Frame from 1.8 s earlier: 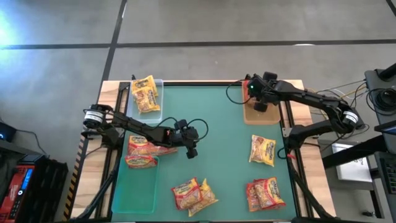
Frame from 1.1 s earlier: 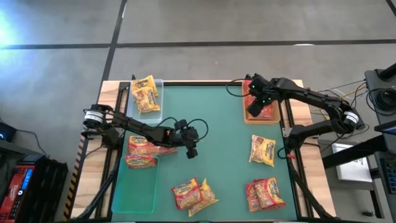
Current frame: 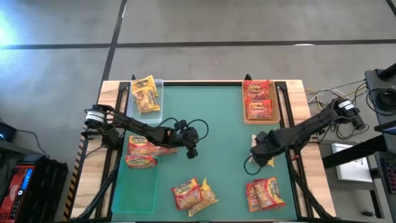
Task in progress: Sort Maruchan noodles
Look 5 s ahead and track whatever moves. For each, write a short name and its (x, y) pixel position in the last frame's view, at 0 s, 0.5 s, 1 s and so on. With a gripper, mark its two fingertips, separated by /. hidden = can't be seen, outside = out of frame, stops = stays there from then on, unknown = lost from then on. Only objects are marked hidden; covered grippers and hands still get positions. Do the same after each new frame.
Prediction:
yellow noodle packet: (262, 151) (262, 151) (243, 150) (241, 149) (238, 148) (235, 147) (233, 146) (232, 147) (229, 146) (227, 146) (225, 147)
robot's left gripper: (197, 136)/(199, 141) (197, 136)/(199, 141) (199, 140)/(201, 145) (203, 145)/(204, 150) (207, 145)/(209, 150) (213, 145)/(216, 148) (217, 140)/(219, 143) (217, 137)/(219, 139) (216, 140)/(219, 142) (214, 141)/(217, 142) (217, 144)/(221, 146)
robot's right gripper: (266, 155)/(269, 152) (260, 159)/(263, 156) (237, 151)/(238, 148) (249, 162)/(251, 160) (250, 153)/(252, 151) (244, 152)/(245, 150) (242, 153)/(244, 151) (242, 152)/(243, 150) (241, 148)/(242, 146) (238, 146)/(240, 144) (235, 148)/(236, 146)

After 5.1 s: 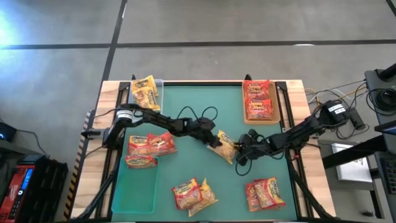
yellow noodle packet: (224, 147) (225, 150) (223, 151) (218, 135) (189, 111) (158, 93) (149, 99) (142, 102) (146, 108) stops
robot's left gripper: (218, 145)/(222, 147) (220, 150)/(223, 152) (219, 148)/(219, 148) (215, 131)/(215, 131) (194, 106)/(194, 106) (154, 90)/(154, 90) (149, 98)/(149, 98) (135, 94)/(137, 97) (149, 88)/(154, 92) (186, 111)/(189, 116) (196, 124)/(198, 130)
robot's right gripper: (235, 149)/(236, 147) (232, 149)/(233, 147) (234, 154)/(236, 151) (237, 155)/(238, 150) (236, 153)/(238, 149) (235, 150)/(238, 146) (235, 150)/(238, 146) (235, 151)/(238, 147) (234, 170)/(235, 167) (252, 189)/(254, 186) (275, 210)/(279, 207)

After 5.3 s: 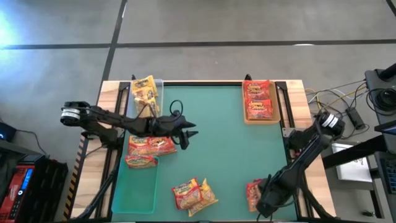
red and yellow noodle packet: (268, 193) (245, 173) (228, 154) (228, 154) (226, 152) (221, 147) stops
red noodle packet: (260, 196) (241, 183) (236, 177) stops
robot's left gripper: (196, 126)/(198, 131) (197, 126)/(199, 132) (197, 126)/(199, 132) (198, 136)/(199, 141) (197, 143)/(198, 148) (197, 143)/(199, 146) (205, 147)/(207, 151) (212, 140)/(214, 144) (218, 144)/(221, 149) (218, 144)/(220, 147) (217, 142)/(219, 144)
robot's right gripper: (276, 212)/(279, 208) (255, 190)/(258, 187) (232, 153)/(235, 149) (234, 158)/(236, 154) (228, 152)/(230, 148) (221, 145)/(223, 141) (229, 154)/(231, 150) (230, 155)/(232, 151) (231, 154)/(233, 150) (231, 154)/(232, 150) (237, 155)/(239, 151)

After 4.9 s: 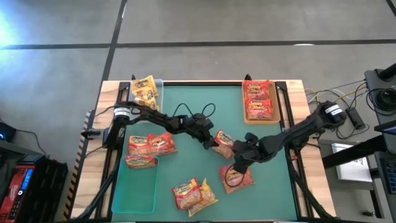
red and yellow noodle packet: (225, 144) (214, 144) (188, 151) (161, 159) (139, 168) (138, 188) stops
red noodle packet: (236, 177) (236, 177) (236, 177) (236, 177) (236, 177) (236, 177) (236, 176) (231, 173) (217, 164) stops
robot's left gripper: (217, 143)/(219, 145) (208, 141)/(209, 144) (174, 154)/(174, 158) (136, 159)/(137, 163) (132, 158)/(135, 164) (142, 150)/(145, 157) (183, 145)/(185, 153) (201, 149)/(202, 157) (205, 156)/(206, 163) (208, 160)/(209, 167) (208, 160)/(209, 167)
robot's right gripper: (235, 156)/(237, 152) (239, 156)/(241, 152) (239, 153)/(241, 149) (237, 153)/(239, 149) (237, 157)/(240, 153) (236, 178)/(237, 174) (242, 189)/(244, 186) (240, 183)/(242, 180) (227, 160)/(229, 156) (228, 169)/(230, 165) (227, 165)/(229, 161)

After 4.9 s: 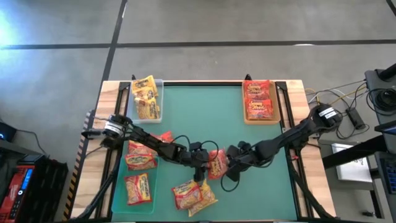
robot's left gripper: (208, 161)/(209, 168) (206, 160)/(207, 167) (206, 159)/(207, 167) (208, 159)/(209, 166) (208, 158)/(209, 165) (207, 159)/(208, 165) (205, 160)/(206, 164) (206, 161)/(206, 163) (206, 159)/(207, 162) (208, 157)/(208, 160) (203, 149)/(204, 153)
robot's right gripper: (226, 165)/(228, 161) (229, 162)/(233, 156) (222, 161)/(226, 158) (221, 160)/(225, 157) (217, 162)/(221, 159) (221, 160)/(225, 157) (221, 151)/(226, 147) (216, 153)/(220, 149) (213, 158)/(216, 155) stops

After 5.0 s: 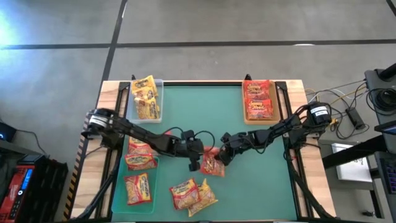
red noodle packet: (213, 162) (211, 158) (207, 162) (208, 164) (210, 165) (209, 164) (208, 164) (208, 163) (208, 162) (205, 146) (202, 120)
robot's left gripper: (203, 149)/(204, 153) (197, 132)/(200, 136) (196, 137)/(199, 141) (198, 153)/(200, 157) (199, 163)/(200, 167) (201, 158)/(202, 161) (203, 158)/(204, 161) (204, 157)/(205, 160) (201, 152)/(201, 155) (190, 132)/(192, 135) (187, 128)/(189, 131)
robot's right gripper: (214, 157)/(216, 155) (211, 149)/(213, 147) (210, 152)/(211, 150) (210, 154)/(212, 152) (210, 155)/(212, 152) (210, 161)/(212, 158) (208, 160)/(211, 157) (208, 158)/(210, 156) (209, 157)/(209, 156) (207, 143)/(207, 142) (206, 108)/(207, 107)

